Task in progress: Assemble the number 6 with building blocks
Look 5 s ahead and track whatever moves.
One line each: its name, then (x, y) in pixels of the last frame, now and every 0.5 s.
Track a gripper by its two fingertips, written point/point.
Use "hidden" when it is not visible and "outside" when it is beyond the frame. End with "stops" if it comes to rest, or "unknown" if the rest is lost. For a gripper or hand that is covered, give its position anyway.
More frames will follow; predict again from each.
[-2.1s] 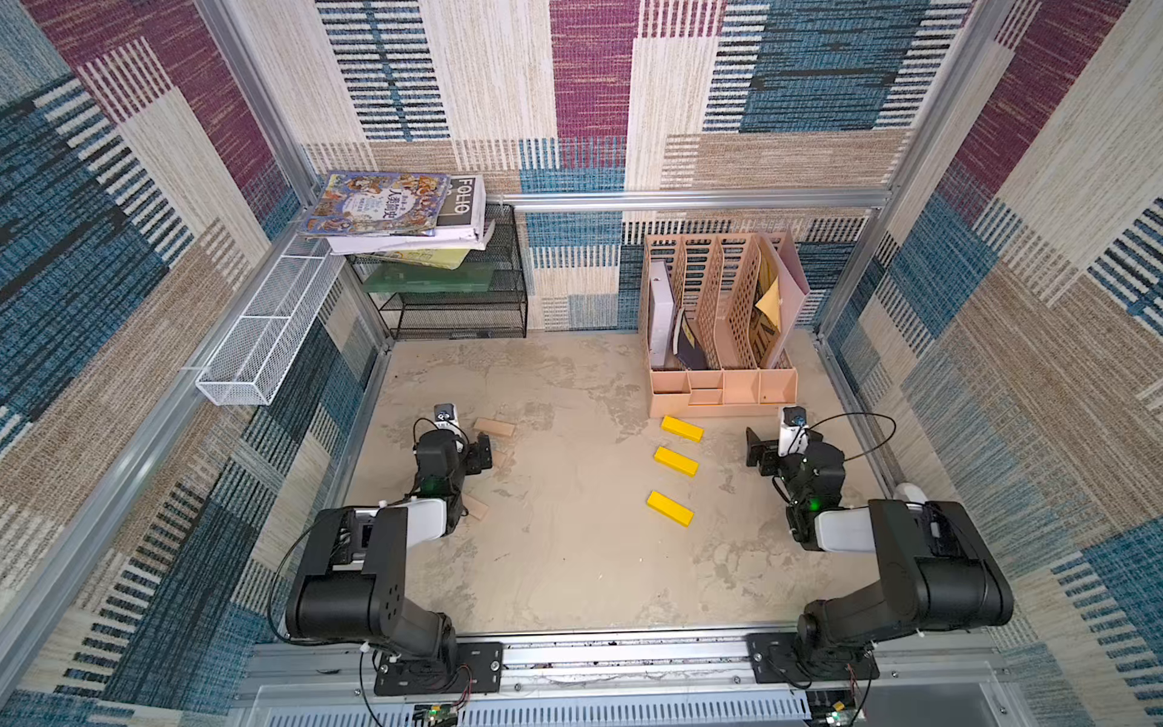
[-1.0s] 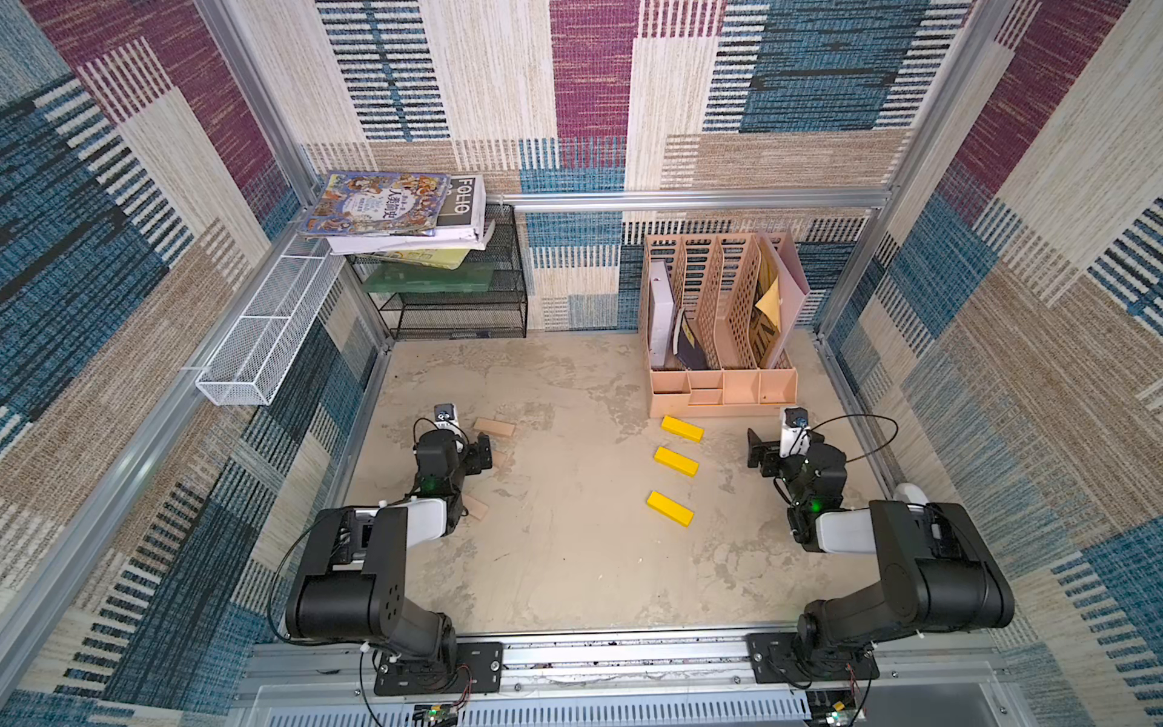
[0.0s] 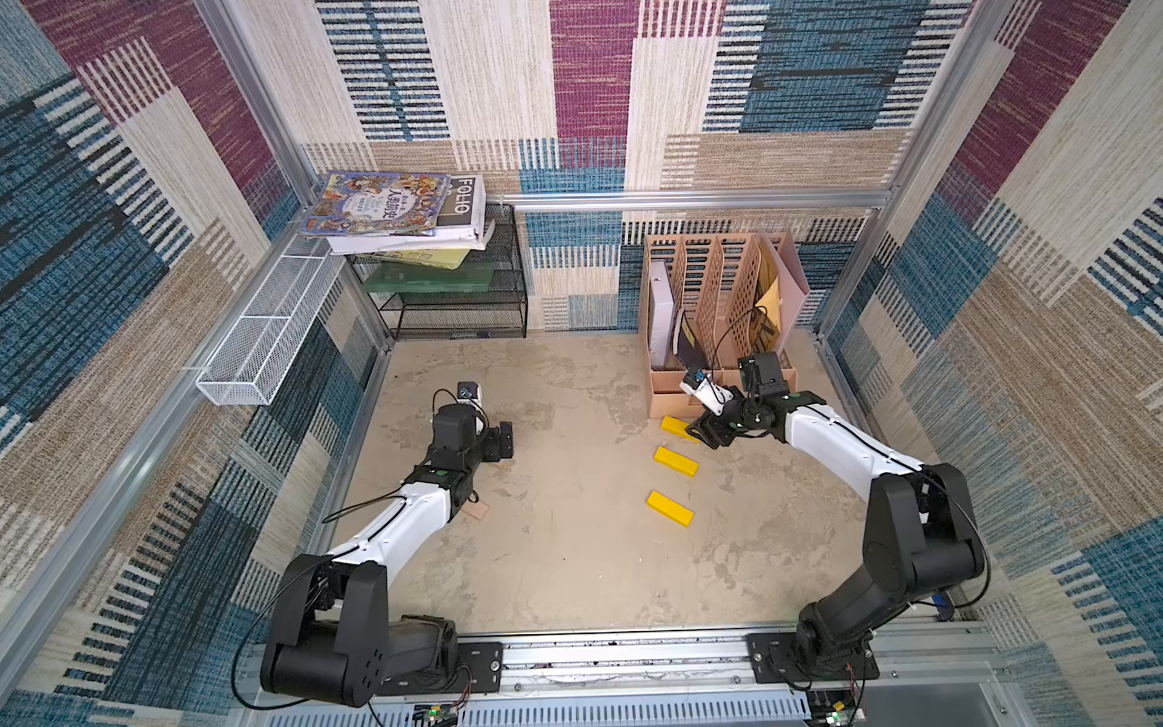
yellow block: (681, 429) (681, 429) (681, 429) (680, 431) (632, 428) (586, 426) (582, 432) stops
robot's left gripper: (460, 425)/(506, 425) (464, 422)/(510, 423) (462, 420)/(509, 422) (461, 420)/(508, 422) (462, 420)/(508, 423) (454, 433)/(501, 434) (454, 438)/(501, 440) (454, 437)/(502, 438) (454, 434)/(502, 435) (466, 396)/(507, 385) (488, 425)/(508, 397)
robot's right gripper: (688, 430)/(706, 407) (680, 439)/(695, 420) (676, 444)/(691, 424) (677, 437)/(683, 429) (620, 414)/(624, 401) (586, 432)/(588, 419) (580, 438)/(580, 426) (583, 445)/(583, 432) (586, 447)/(586, 422) (592, 390)/(604, 347) (644, 347)/(678, 320)

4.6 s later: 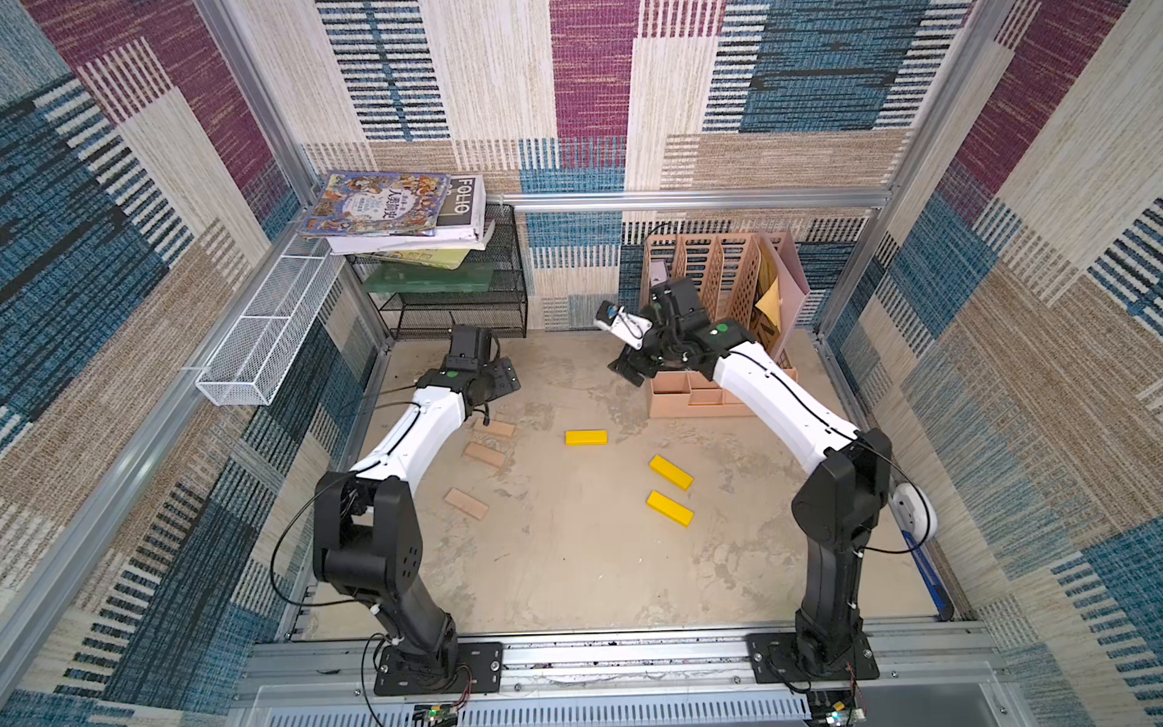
plain wooden block: (494, 427) (494, 427) (494, 427) (495, 428) (498, 429) (496, 428) (495, 429) (497, 431) (507, 435) (531, 442) (546, 449)
robot's left gripper: (473, 391)/(509, 376) (490, 430)/(508, 401) (492, 438)/(503, 414) (499, 441)/(505, 426) (510, 443)/(521, 436) (509, 434)/(525, 413) (502, 434)/(513, 413) (498, 441)/(507, 423) (503, 439)/(510, 428) (532, 448)/(545, 445) (544, 458)/(556, 456)
robot's right gripper: (611, 366)/(632, 326) (643, 349)/(677, 322) (647, 357)/(679, 328) (642, 355)/(669, 325) (673, 339)/(699, 318) (666, 340)/(694, 316) (668, 343)/(696, 320) (662, 341)/(689, 318) (668, 334)/(694, 312) (685, 330)/(717, 314) (694, 337)/(727, 321)

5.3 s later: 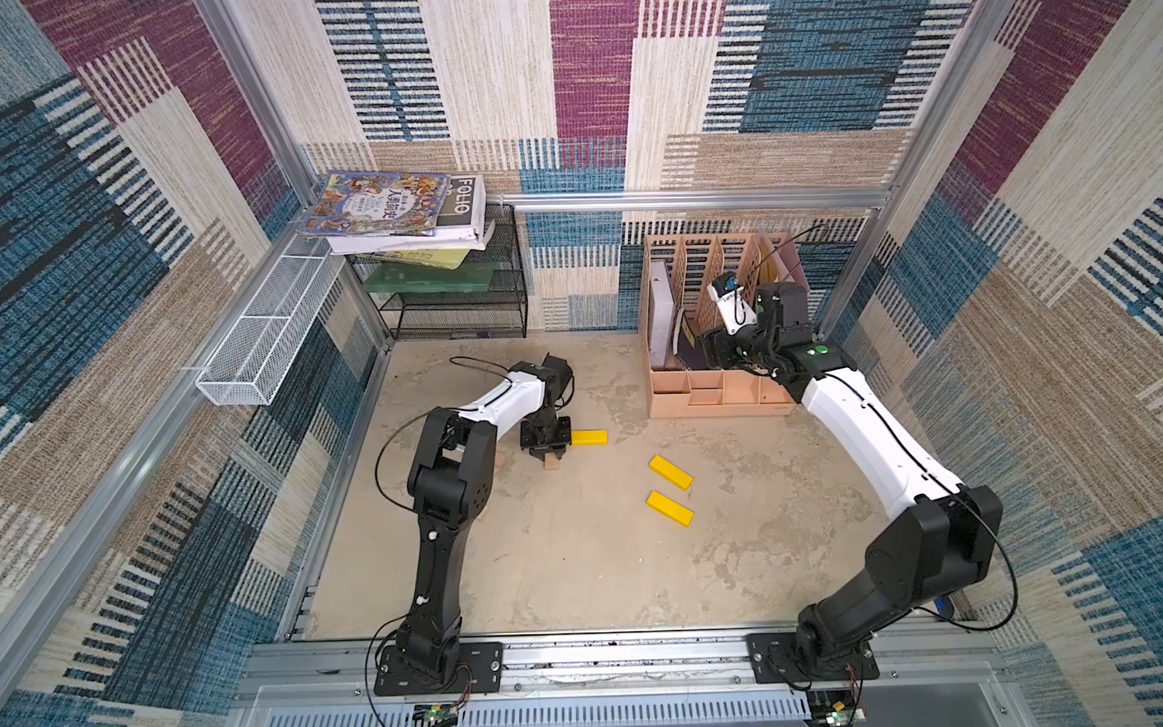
yellow block: (671, 473) (671, 473) (671, 473) (671, 473) (671, 473) (671, 473) (671, 473) (640, 468) (609, 464) (591, 467) (591, 476)
robot's left gripper: (548, 459)/(561, 458) (553, 462)/(565, 461) (554, 463)/(567, 461) (556, 463)/(569, 462) (543, 455)/(581, 453) (507, 447)/(548, 442) (497, 467)/(537, 459) (491, 467)/(530, 458) (483, 468)/(521, 457) (477, 476)/(515, 464) (473, 480)/(511, 468)
robot's right gripper: (697, 338)/(731, 322) (700, 341)/(734, 326) (702, 343)/(736, 327) (702, 343)/(736, 327) (698, 347)/(741, 327) (670, 406)/(708, 391) (664, 470)/(691, 449) (668, 487)/(689, 471) (638, 454)/(647, 444) (602, 473)/(603, 458) (600, 483)/(600, 469)

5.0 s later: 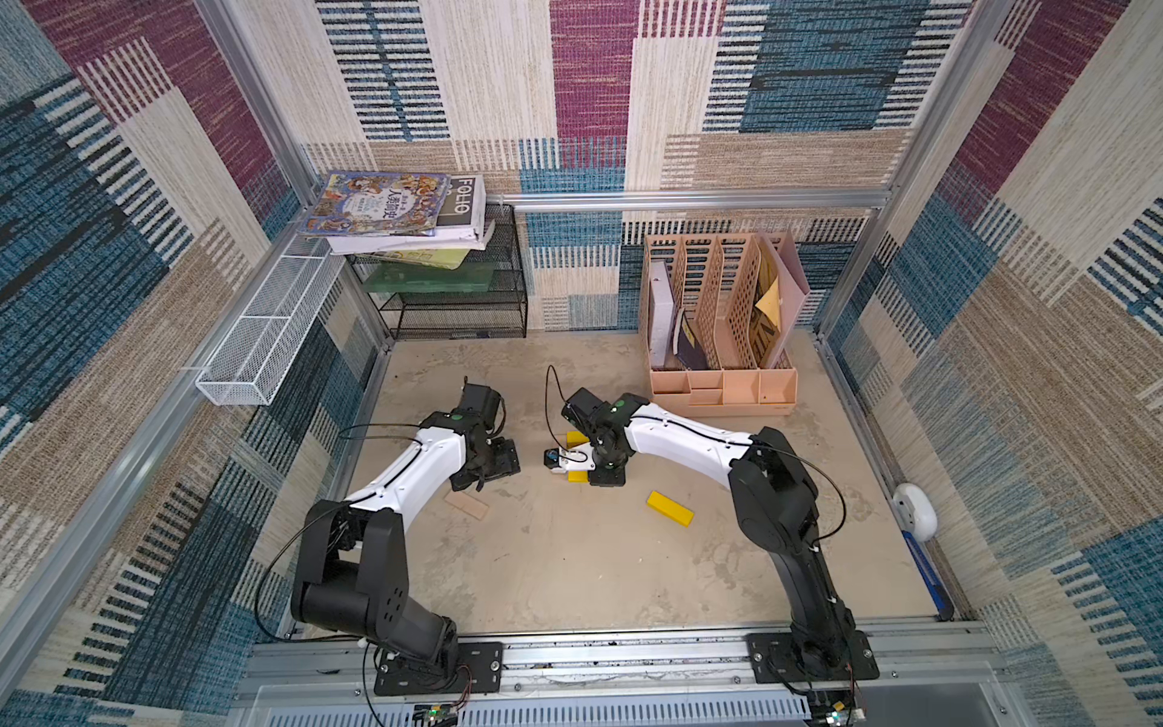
yellow block: (671, 509) (671, 509) (671, 509) (671, 509) (671, 509) (671, 509) (671, 509) (671, 509) (671, 509) (667, 501) (649, 464)
robot's right gripper: (600, 483)/(600, 469) (600, 483)/(600, 469) (600, 485)/(600, 471) (596, 487)/(596, 474) (597, 486)/(597, 473) (597, 487)/(598, 472) (597, 488)/(598, 468) (620, 465)/(634, 430) (671, 537)/(690, 505) (669, 524)/(682, 503) (649, 480)/(660, 472)

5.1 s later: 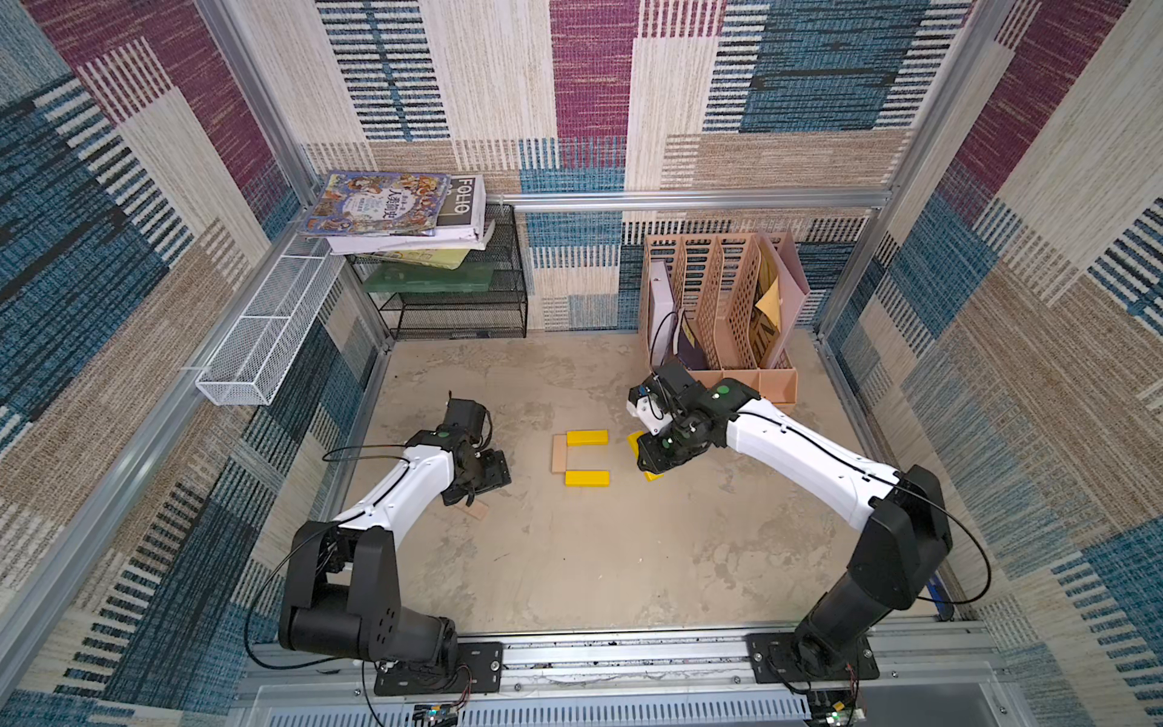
yellow block: (645, 456) (638, 486) (629, 510) (617, 513) (612, 514) (608, 514) stops
robot's right gripper: (641, 466)/(653, 461) (626, 507)/(641, 505) (621, 520)/(636, 518) (609, 521)/(624, 519) (604, 521)/(619, 520) stops

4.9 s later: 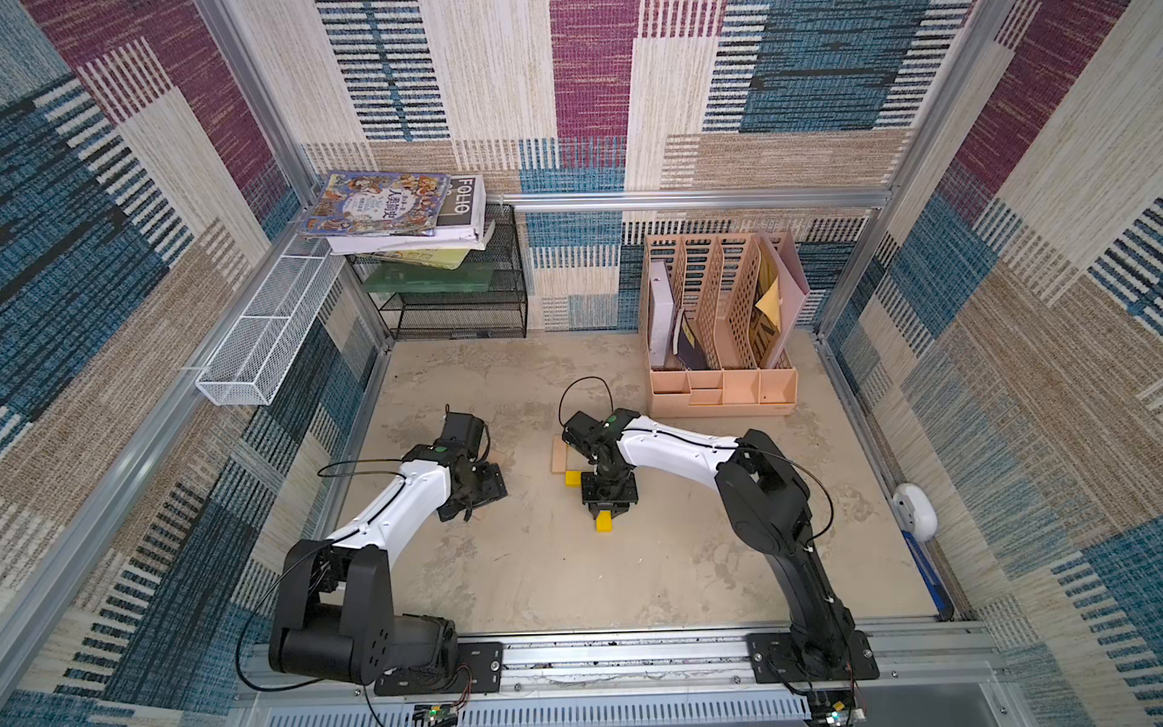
plain wooden block: (485, 454) (485, 454) (485, 454) (485, 454) (485, 454) (485, 454) (486, 454) (493, 454) (532, 505) (541, 507) (547, 500)
robot's left gripper: (460, 507)/(497, 491) (460, 507)/(498, 491) (460, 506)/(498, 490) (461, 505)/(498, 489) (462, 494)/(499, 478) (478, 468)/(502, 439) (492, 469)/(499, 455) (502, 465)/(511, 457) (530, 515)/(543, 513) (539, 516)/(553, 515) (546, 510)/(559, 509)
robot's right gripper: (597, 515)/(612, 515) (597, 515)/(612, 515) (598, 513)/(613, 512) (577, 514)/(616, 512) (584, 471)/(630, 471) (622, 422)/(666, 424) (658, 406)/(699, 411) (665, 392)/(704, 398) (667, 398)/(705, 405) (675, 407)/(715, 413) (678, 405)/(717, 412)

